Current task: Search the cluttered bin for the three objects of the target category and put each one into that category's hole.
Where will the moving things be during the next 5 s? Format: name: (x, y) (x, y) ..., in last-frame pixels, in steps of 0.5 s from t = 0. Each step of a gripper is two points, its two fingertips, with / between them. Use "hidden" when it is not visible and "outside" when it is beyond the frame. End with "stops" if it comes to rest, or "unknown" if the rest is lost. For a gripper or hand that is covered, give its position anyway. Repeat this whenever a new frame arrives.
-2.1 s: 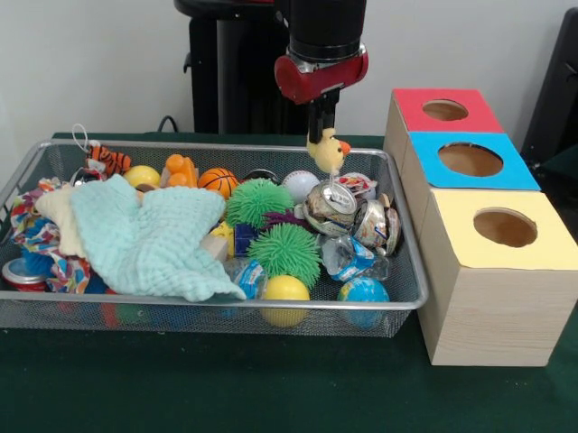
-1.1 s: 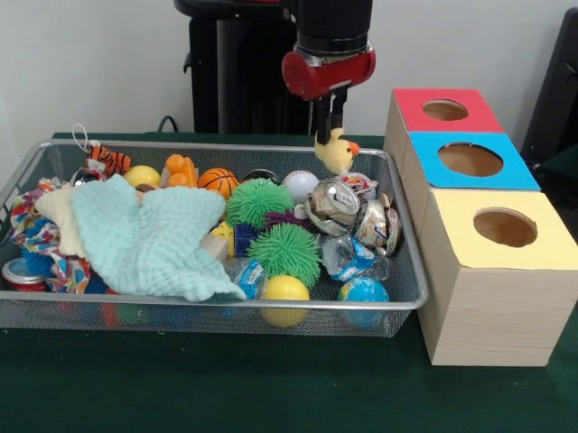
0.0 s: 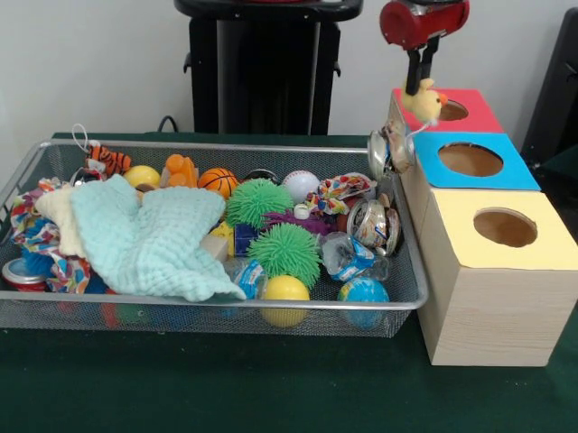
yellow plush duck: (424, 103) (425, 101) (407, 105) (405, 105) (428, 97) (438, 95) (428, 97) (426, 100) (426, 101) (429, 102) (434, 106)
crushed silver can: (390, 151) (393, 146) (383, 156) (382, 153) (388, 132) (398, 114) (387, 121) (384, 124) (384, 124) (384, 123) (390, 113)
gripper: (417, 91)/(417, 91) (419, 90)/(419, 90) (396, 94)/(396, 94) (396, 95)/(396, 95) (426, 84)/(426, 84) (435, 82)/(435, 82) (420, 89)/(420, 89) (416, 98)/(416, 98) (416, 99)/(416, 99) (419, 100)/(419, 100) (430, 105)/(430, 105)

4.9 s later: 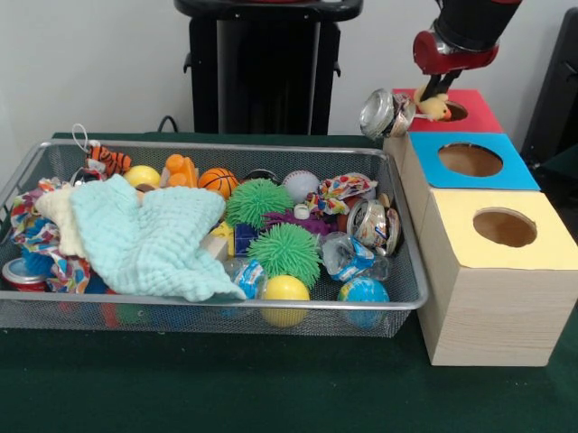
yellow plush duck: (433, 105) (450, 119) (450, 121) (451, 122) (451, 122) (451, 122) (451, 122) (451, 122) (451, 122) hidden hidden
crushed silver can: (387, 115) (415, 99) (415, 99) (415, 99) (415, 99) (415, 99) (415, 99) (413, 98) (413, 98) (410, 97) (408, 97)
gripper: (428, 104)/(428, 104) (446, 130)/(446, 130) (447, 131)/(447, 131) (448, 131)/(444, 131) (448, 130)/(443, 131) (447, 131)/(447, 131) (449, 129)/(440, 131) (449, 129)/(440, 131) (449, 128)/(440, 130) (450, 122)/(440, 124) (457, 113)/(440, 115)

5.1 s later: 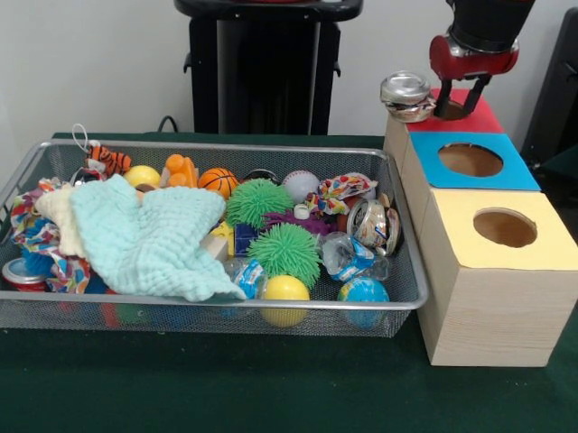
gripper: (458, 112)/(440, 115) (468, 108)/(443, 111) (469, 107)/(444, 110) (475, 93)/(449, 97) (478, 75)/(451, 79) (471, 73)/(444, 76) (439, 67)/(439, 67) (439, 59)/(439, 59) (422, 52)/(422, 52) (411, 61)/(411, 61) (407, 65)/(407, 65)

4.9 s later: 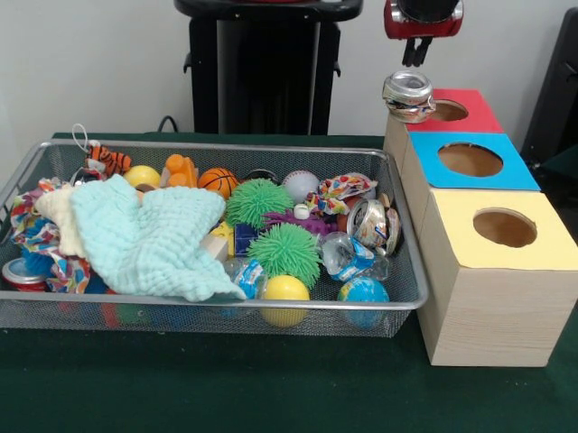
crushed silver can: (409, 97) (409, 97) (409, 97) (409, 97) (409, 97) (411, 99) (415, 101) (416, 101) (421, 104) (433, 106) (444, 105)
gripper: (408, 65)/(408, 65) (407, 66)/(407, 66) (407, 81)/(407, 81) (406, 93)/(406, 93) (408, 92)/(408, 92) (411, 85)/(411, 85) (406, 99)/(406, 99) (406, 99)/(406, 99) (403, 102)/(403, 102) (398, 109)/(398, 109) (388, 128)/(388, 128)

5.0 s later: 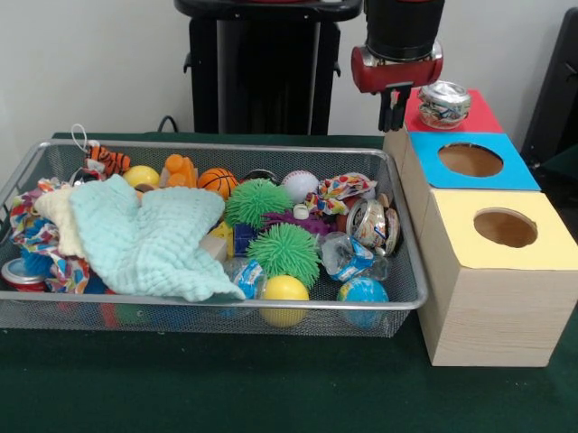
gripper: (386, 130)/(386, 130) (361, 127)/(361, 127) (353, 113)/(353, 113) (398, 96)/(398, 96) (454, 52)/(454, 52) (460, 26)/(460, 26) (480, 62)/(480, 62) (478, 86)/(478, 86) (457, 94)/(457, 94) (452, 100)/(452, 100) (449, 100)/(449, 100)

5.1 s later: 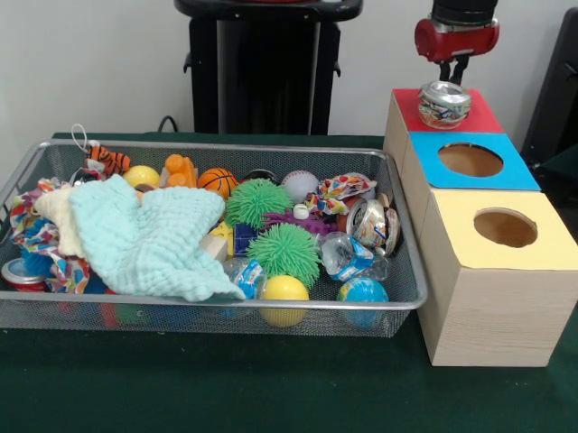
gripper: (442, 101)/(442, 101) (402, 111)/(402, 111) (371, 136)/(371, 136) (377, 119)/(377, 119) (410, 93)/(410, 93) (457, 79)/(457, 79) (481, 73)/(481, 73) (462, 77)/(462, 77) (448, 75)/(448, 75) (442, 77)/(442, 77) (442, 79)/(442, 79)

